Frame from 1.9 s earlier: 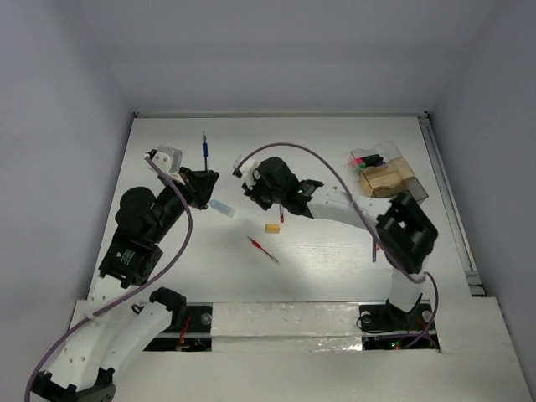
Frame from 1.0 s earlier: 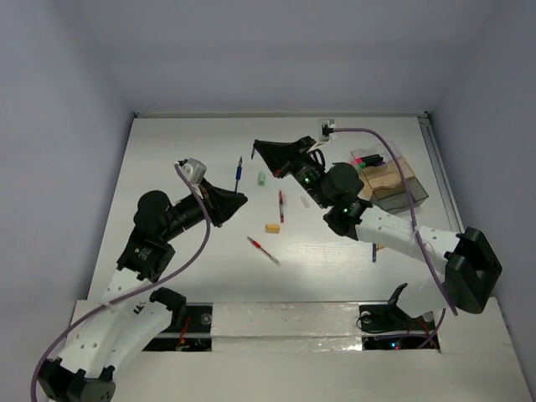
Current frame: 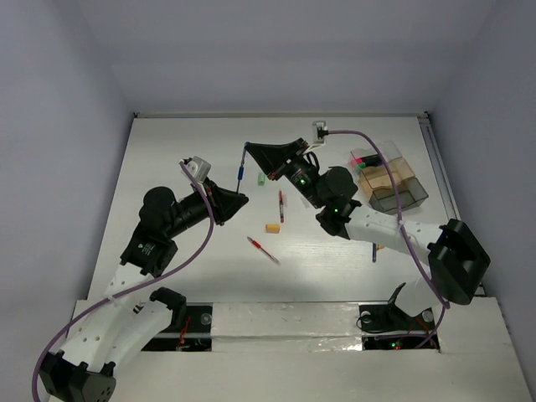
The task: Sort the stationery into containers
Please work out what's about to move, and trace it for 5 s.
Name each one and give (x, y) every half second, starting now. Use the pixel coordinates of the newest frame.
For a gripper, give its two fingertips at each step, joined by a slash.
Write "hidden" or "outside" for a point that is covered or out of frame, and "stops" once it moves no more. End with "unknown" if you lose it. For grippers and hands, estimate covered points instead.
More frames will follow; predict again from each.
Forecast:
blue gel pen: (239, 184) (239, 184) (239, 184) (237, 183) (236, 184) (235, 185) (239, 186) (244, 187) (248, 188) (251, 191) (285, 190)
blue pen cap: (245, 152) (244, 152) (241, 152) (241, 152) (239, 156) (237, 162) (244, 163) (251, 165) (253, 166) (256, 168) (292, 170)
right gripper: (246, 142)/(245, 146) (246, 142)/(245, 146) (244, 141)/(242, 144) (243, 141)/(242, 145) (240, 146)/(240, 149) (238, 152)/(237, 156) (245, 155)/(245, 158) (252, 157)/(251, 160) (255, 158)/(254, 162) (258, 160)/(257, 163) (294, 163)/(294, 167)

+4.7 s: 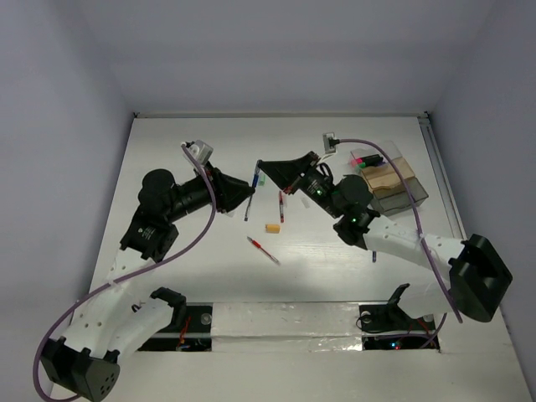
blue gel pen: (252, 192) (308, 188) (364, 185) (395, 179) (389, 174) (386, 181) stops
blue pen cap: (257, 168) (316, 171) (374, 173) (408, 171) (401, 167) (396, 175) stops
left gripper: (253, 188)/(254, 191) (242, 190)/(252, 199) (232, 192)/(251, 207) (224, 193)/(250, 212) (223, 193)/(249, 211) (223, 193)/(249, 210) (220, 193)/(247, 209) (216, 192)/(244, 207) (210, 190)/(235, 200) (205, 187)/(226, 194) (200, 185)/(223, 191)
right gripper: (259, 161)/(258, 164) (318, 165)/(318, 168) (378, 169)/(378, 173) (412, 168)/(413, 172) (406, 165)/(407, 168) (402, 158)/(400, 164) (362, 160)/(358, 177) (297, 171)/(296, 201) (257, 196)/(268, 225) (244, 229)/(256, 247) (252, 239)/(257, 243)

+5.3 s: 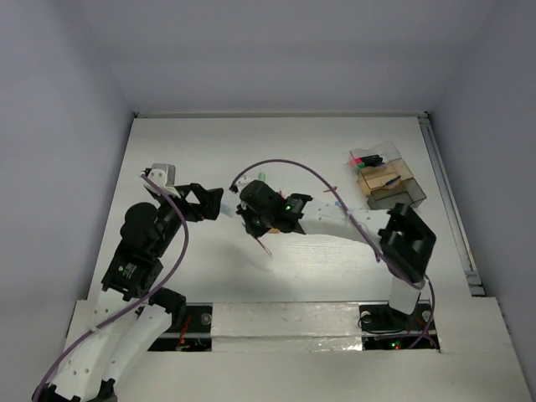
red gel pen: (257, 240) (242, 189) (231, 184) (227, 182) (226, 180) (224, 181) stops
left gripper: (199, 184)/(223, 190) (219, 188)/(236, 196) (227, 188)/(239, 194) (237, 192)/(238, 195) (236, 191)/(237, 194) (234, 192)/(235, 195) stops
right gripper: (250, 234)/(255, 237) (238, 174)/(238, 177) (230, 166)/(230, 170) (228, 166)/(231, 172) (229, 172)/(246, 191) (281, 156)/(291, 181) (335, 157)/(327, 187) (327, 160)/(319, 190) (322, 166)/(320, 188) (317, 183)/(329, 186) (323, 183)/(329, 185)

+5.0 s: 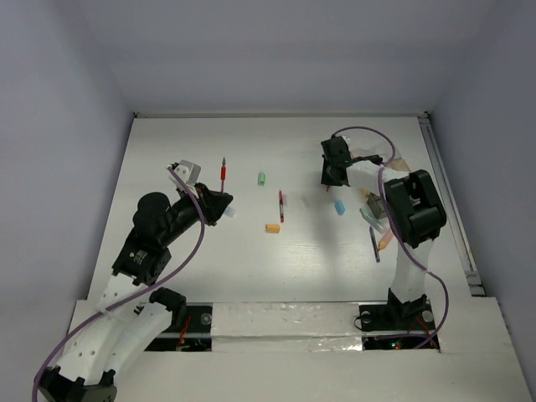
red gel pen: (223, 184) (223, 184) (228, 183) (229, 182) (230, 182) (229, 181) (228, 181) (228, 184) (230, 191) (230, 197) (227, 196)
red pen cap: (328, 187) (327, 189) (302, 160) (247, 147) (236, 148) (231, 151) (229, 155) (230, 160) (232, 170) (231, 177) (223, 176)
left gripper: (232, 195)/(233, 199) (232, 195)/(233, 199) (236, 195)/(237, 199) (238, 194)/(240, 198) (238, 194)/(240, 198) (238, 194)/(239, 197) (237, 193)/(238, 197) (237, 196)/(238, 199) (238, 204)/(239, 207) (238, 211)/(239, 214) (236, 210)/(237, 213)
right gripper: (323, 183)/(329, 185) (324, 185)/(329, 187) (300, 152)/(301, 155) (245, 137)/(245, 140) (235, 138)/(235, 142) (230, 142)/(230, 145) (227, 146)/(227, 149) (229, 151)/(229, 155) (233, 160)/(232, 164) (234, 182)/(234, 185) (234, 193)/(232, 199)

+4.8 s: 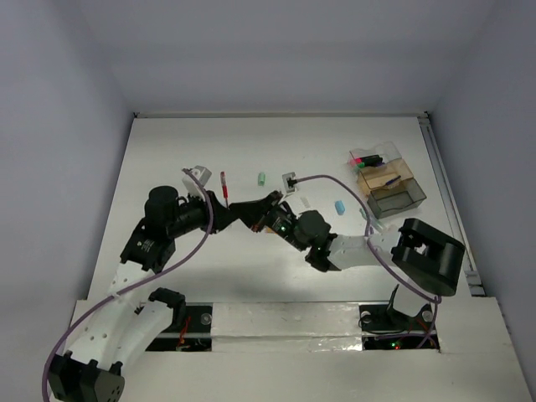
red gel pen: (226, 199) (227, 192) (228, 186) (230, 181) (282, 165) (372, 155) (386, 168) (382, 174) stops
red pen cap: (223, 179) (222, 171) (222, 165) (227, 162) (286, 148) (387, 142) hidden hidden hidden (393, 173) (393, 173)
left gripper: (235, 214)/(236, 216) (238, 205)/(239, 208) (241, 199)/(241, 201) (238, 197)/(245, 204) (232, 194)/(251, 206) (232, 195)/(253, 209) (233, 197)/(254, 211) (233, 198)/(255, 212) (233, 198)/(255, 212) (232, 199)/(254, 215) (229, 200)/(251, 223)
right gripper: (229, 204)/(230, 208) (241, 177)/(234, 185) (246, 159)/(233, 172) (230, 173)/(223, 182) (276, 162)/(276, 166) (368, 154)/(368, 158) (386, 166)/(385, 171) (385, 164)/(382, 170) (383, 161)/(380, 170) (380, 183)/(375, 194) (373, 198)/(368, 219)

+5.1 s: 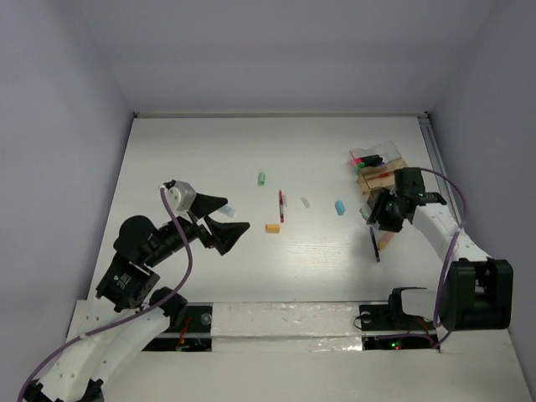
dark blue marker pen: (374, 245) (374, 245) (365, 249) (345, 250) (342, 252) (343, 251) (327, 236) (288, 200) (268, 194) (253, 195) (240, 196)
left gripper: (228, 200)/(250, 224) (226, 203)/(249, 229) (226, 204)/(249, 230) (228, 204)/(251, 229) (230, 203)/(253, 227) (230, 202)/(252, 225) (232, 202)/(253, 221) (240, 203)/(256, 215) (242, 202)/(253, 210) (243, 201)/(249, 207) (245, 200)/(245, 203)
right gripper: (371, 199)/(368, 222) (365, 230)/(381, 238) (353, 232)/(360, 236) (348, 234)/(353, 236) (339, 232)/(357, 236) (340, 238)/(351, 241) (326, 229)/(329, 231) (287, 191)/(288, 194) (268, 184)/(268, 188) (253, 185)/(253, 188) (241, 186)/(241, 189)

